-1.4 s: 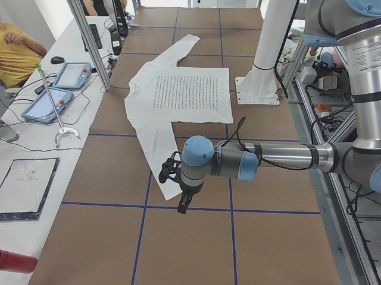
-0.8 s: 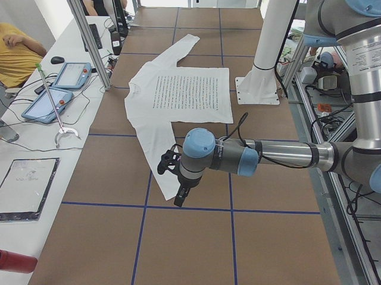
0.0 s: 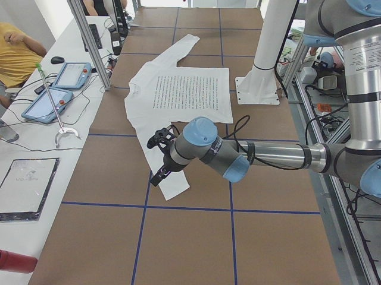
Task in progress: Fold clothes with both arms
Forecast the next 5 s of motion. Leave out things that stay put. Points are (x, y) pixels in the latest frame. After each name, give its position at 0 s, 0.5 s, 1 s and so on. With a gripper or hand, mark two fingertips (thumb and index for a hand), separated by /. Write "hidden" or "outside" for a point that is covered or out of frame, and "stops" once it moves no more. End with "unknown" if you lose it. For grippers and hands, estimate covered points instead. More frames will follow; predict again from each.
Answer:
human hand: (8, 33)/(5, 39) (7, 32)/(4, 37) (6, 31)/(3, 36) (10, 31)/(7, 36) (20, 36)/(18, 42) (34, 48)/(32, 53) (39, 52)/(37, 58) (39, 52)/(37, 58) (37, 52)/(36, 58) (22, 48)/(22, 54) (8, 43)/(7, 50)
robot's right gripper: (184, 2)/outside (183, 10)/(181, 5) (186, 29)/(187, 24) (192, 35)/(194, 30) (194, 37)/(196, 32) (194, 39)/(196, 34) (195, 40)/(196, 36) (195, 40)/(195, 38) (194, 38)/(194, 38) (184, 34)/(184, 34) (165, 33)/(165, 33)

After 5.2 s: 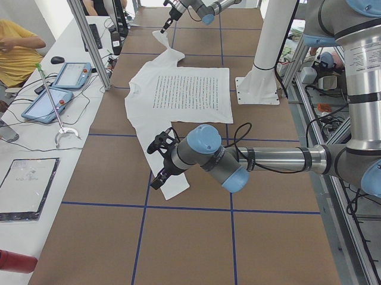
robot's left gripper: (153, 184)/(166, 168) (150, 185)/(164, 168) (149, 185)/(163, 168) (150, 186)/(163, 169) (150, 188)/(163, 171) (150, 191)/(163, 174) (150, 192)/(163, 175) (150, 192)/(163, 175) (148, 189)/(161, 171) (151, 181)/(163, 164) (160, 184)/(168, 166)
robot's right gripper: (159, 35)/(159, 35) (154, 47)/(154, 46) (158, 66)/(158, 66) (163, 75)/(163, 75) (165, 82)/(165, 82) (169, 87)/(169, 87) (172, 91)/(172, 88) (172, 91)/(172, 82) (158, 73)/(160, 65) (148, 47)/(150, 40) (156, 26)/(156, 19)

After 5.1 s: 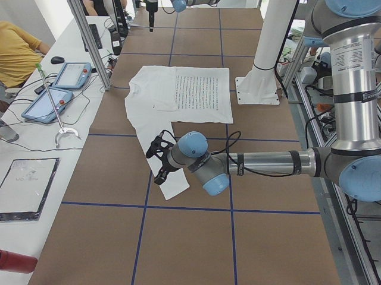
white long-sleeved shirt: (170, 109) (170, 109) (170, 109) (170, 109) (170, 109) (170, 109) (171, 107) (172, 103) (173, 99) (175, 97) (176, 96)
robot's left gripper: (161, 185)/(169, 168) (175, 192)/(182, 176) (180, 191)/(188, 177) (183, 188)/(188, 181) (185, 187)/(189, 181) (184, 184)/(184, 184) (177, 163)/(177, 163) (158, 133)/(158, 133) (147, 90)/(147, 90) (154, 67)/(154, 67) (168, 63)/(168, 63)

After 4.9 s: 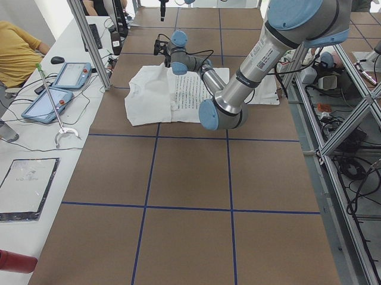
robot's left gripper: (166, 63)/(166, 63) (178, 64)/(178, 63) (185, 68)/(185, 67) (181, 72)/(184, 62) (168, 80)/(172, 69) (154, 94)/(163, 83) (152, 99)/(163, 89) stops
robot's right gripper: (162, 22)/(162, 16) (162, 22)/(162, 16) (162, 22)/(162, 16) (162, 23)/(162, 17) (162, 30)/(162, 24) (161, 50)/(163, 42) (160, 70)/(162, 61) (166, 82)/(168, 72) (172, 87)/(174, 76) (174, 86)/(176, 75) (174, 80)/(174, 68)

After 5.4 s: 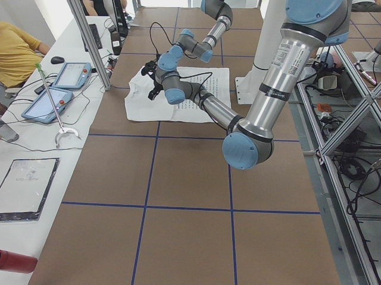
robot's left gripper: (153, 99)/(163, 88) (153, 98)/(163, 87) (153, 98)/(163, 87) (153, 98)/(163, 87) (153, 98)/(163, 87) (153, 98)/(163, 87) (154, 98)/(163, 87) (154, 98)/(163, 87) (154, 98)/(163, 87) (155, 98)/(164, 87) (172, 100)/(179, 87)
robot's right gripper: (170, 72)/(168, 59) (165, 63)/(163, 51) (165, 73)/(165, 62) (172, 81)/(172, 71) (175, 81)/(175, 75) (177, 79)/(177, 75) (174, 74)/(174, 74) (172, 69)/(172, 69) (170, 71)/(169, 63) (176, 57)/(175, 49) (184, 47)/(184, 40)

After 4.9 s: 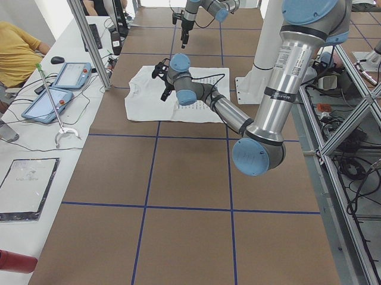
robot's left gripper: (168, 100)/(176, 87) (194, 107)/(198, 93) (211, 114)/(212, 101) (224, 118)/(223, 105) (231, 123)/(229, 111) (231, 123)/(229, 116) (231, 123)/(230, 118) (230, 118)/(230, 118) (230, 112)/(230, 112) stops
robot's right gripper: (183, 48)/(183, 41) (194, 48)/(195, 41) (207, 52)/(208, 46) (212, 54)/(213, 48) (213, 55)/(214, 49) (213, 55)/(214, 49) (213, 55)/(214, 49) (216, 57)/(217, 51) (222, 65)/(223, 60) (224, 68)/(225, 63) (225, 69)/(226, 65)

